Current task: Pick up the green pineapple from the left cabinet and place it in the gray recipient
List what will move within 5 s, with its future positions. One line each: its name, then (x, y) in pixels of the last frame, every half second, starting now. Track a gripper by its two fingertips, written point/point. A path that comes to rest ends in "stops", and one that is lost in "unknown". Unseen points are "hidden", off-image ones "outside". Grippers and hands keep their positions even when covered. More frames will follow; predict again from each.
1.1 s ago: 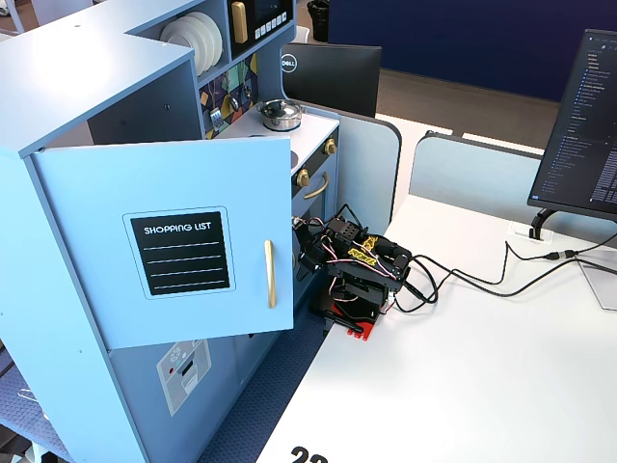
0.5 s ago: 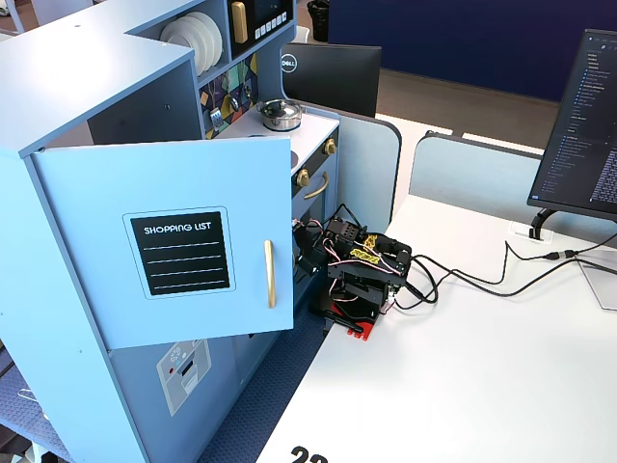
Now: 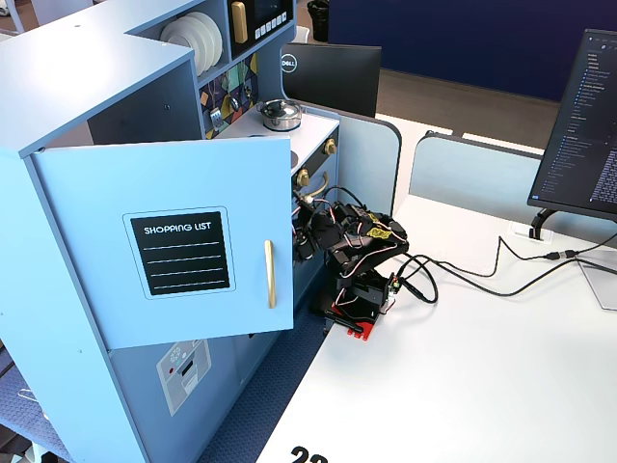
green toy pineapple: hidden hidden hidden hidden hidden hidden hidden hidden hidden (244, 122) (225, 137)
black robot gripper: (265, 268)/(267, 264) (253, 235)/(254, 225) (236, 242)/(240, 221) (224, 248)/(228, 226) (214, 251)/(219, 229) (204, 251)/(209, 231) (202, 249)/(206, 237) (244, 226)/(248, 214) (256, 169)/(262, 158) (233, 130)/(243, 122) (220, 153)/(228, 145)

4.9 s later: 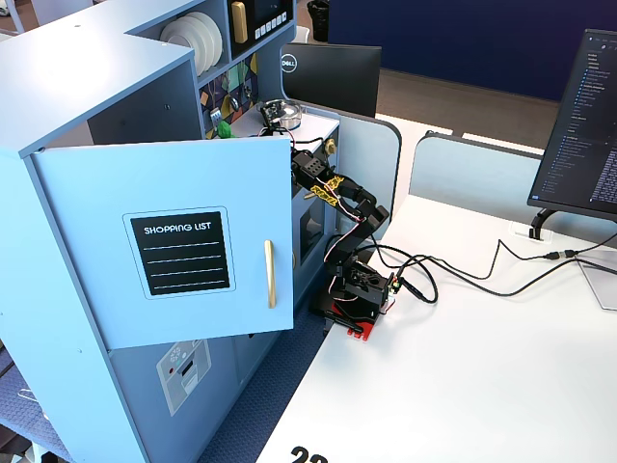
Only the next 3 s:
black robot gripper: (215, 147)/(223, 139) (242, 177)/(248, 171) (270, 207)/(273, 203) (286, 234)/(288, 230) (286, 254)/(288, 251) (286, 274)/(288, 271) (285, 287)/(288, 284)

